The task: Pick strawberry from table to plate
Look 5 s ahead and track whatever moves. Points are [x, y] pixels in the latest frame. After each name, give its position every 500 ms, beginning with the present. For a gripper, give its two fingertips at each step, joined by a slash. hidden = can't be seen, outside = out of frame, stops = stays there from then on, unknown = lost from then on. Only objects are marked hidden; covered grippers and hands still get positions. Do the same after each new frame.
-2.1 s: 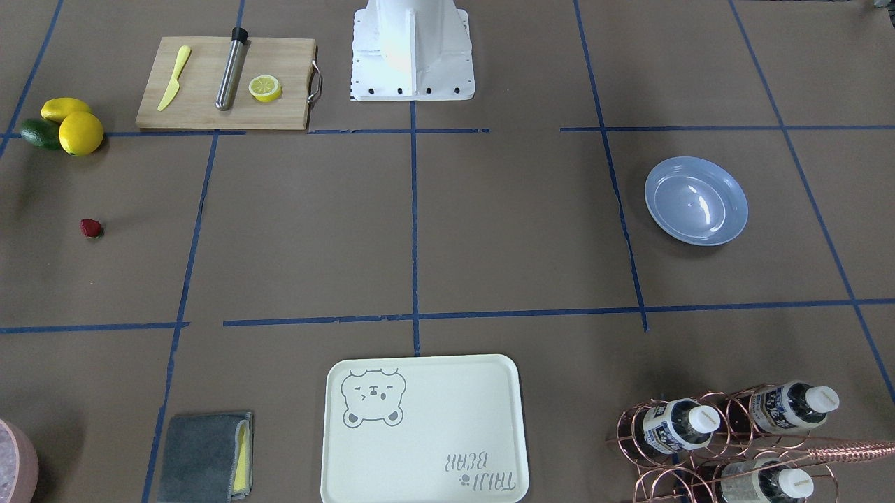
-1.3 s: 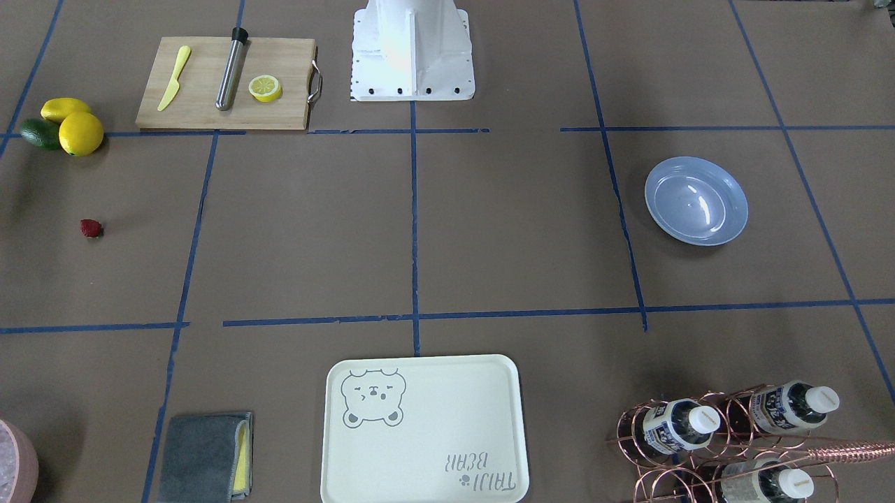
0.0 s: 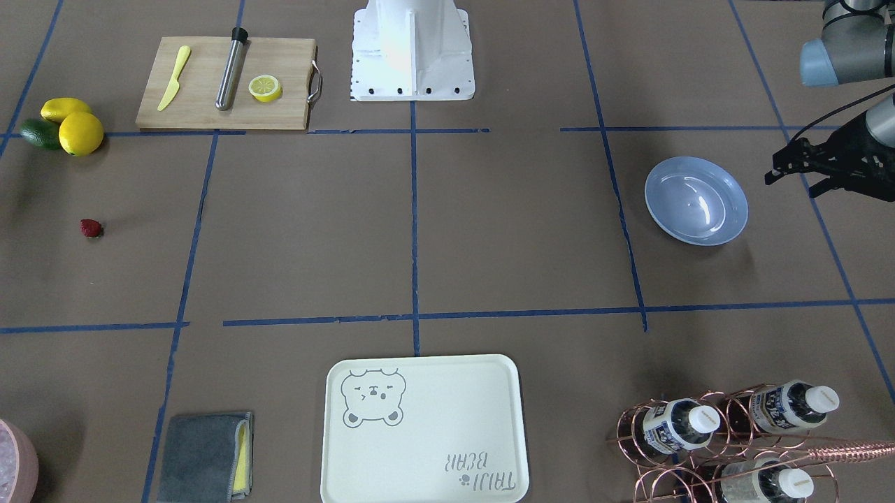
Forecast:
blue plate: [696, 201] [696, 201] [698, 201] [699, 200] [610, 195] [512, 189] [441, 190] [422, 200] [413, 207] stops
robot's left gripper: [810, 193]/[768, 181] [766, 200]/[728, 192] [755, 205]/[722, 198] [735, 207]/[727, 205] [693, 197]/[692, 196] [567, 198]/[565, 198] [486, 197]/[484, 196] [470, 203]/[468, 202] [463, 203]/[461, 203] [473, 205]/[456, 202] [498, 197]/[462, 189]

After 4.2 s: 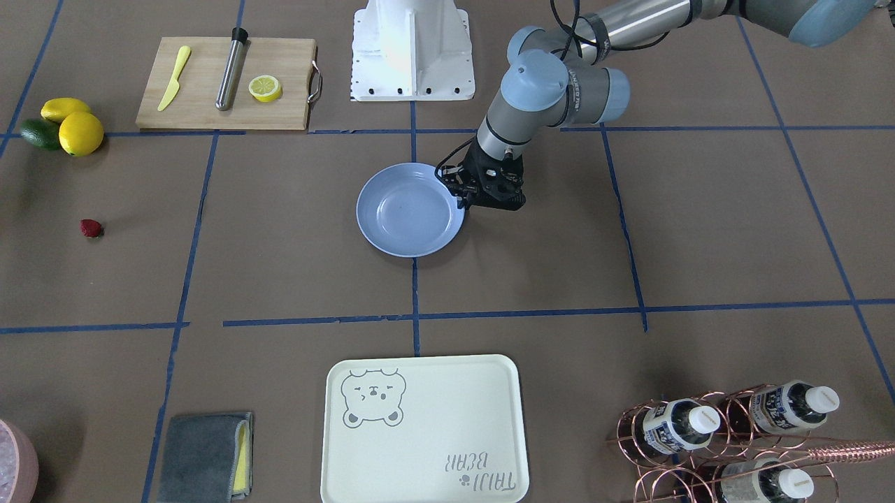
red strawberry: [91, 228] [91, 228] [91, 228] [91, 228] [91, 228] [91, 228] [91, 228] [112, 232] [197, 232] [324, 223] [393, 216]
robot's left gripper: [464, 204]/[462, 203] [485, 205]/[452, 199] [504, 193]/[467, 183] [513, 187]/[472, 176] [512, 186]/[471, 175] [517, 187]/[475, 176] [520, 187]/[477, 175] [523, 186]/[480, 174] [540, 173]/[498, 160] [559, 178]/[513, 167] [561, 179]/[515, 169]
robot's right gripper: outside outside outside [59, 226]/[8, 232] [94, 232]/[46, 238] [112, 226]/[65, 232] [109, 230]/[74, 234] [112, 233]/[95, 236] [209, 241]/[193, 243] [354, 227]/[338, 227] [417, 224]/[401, 223]

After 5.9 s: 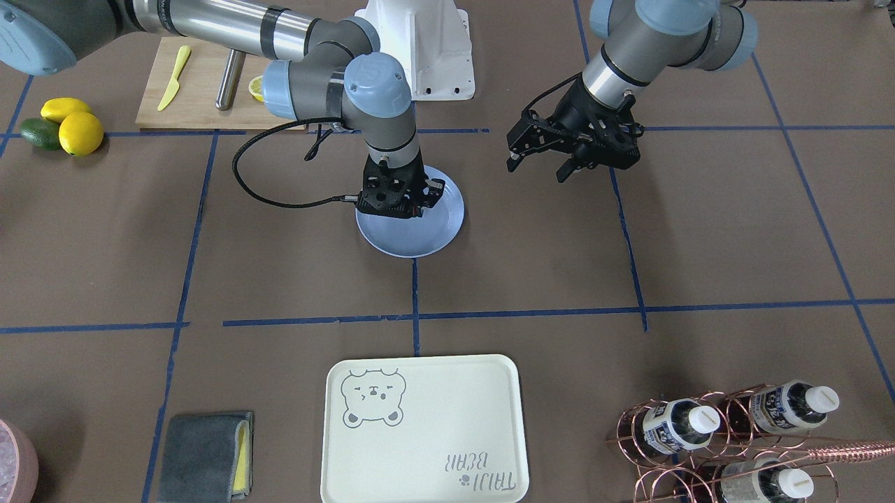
robot's left gripper: [557, 178]/[512, 168] [557, 178]/[511, 168] [558, 178]/[512, 168] [560, 179]/[514, 169] [604, 192]/[557, 181] [768, 212]/[711, 197] outside/[877, 182] outside outside outside outside
robot's right gripper: [420, 216]/[404, 214] [417, 219]/[401, 217] [421, 218]/[398, 215] [427, 215]/[380, 209] [311, 207]/[259, 203] [72, 209]/[13, 212] outside outside outside outside outside

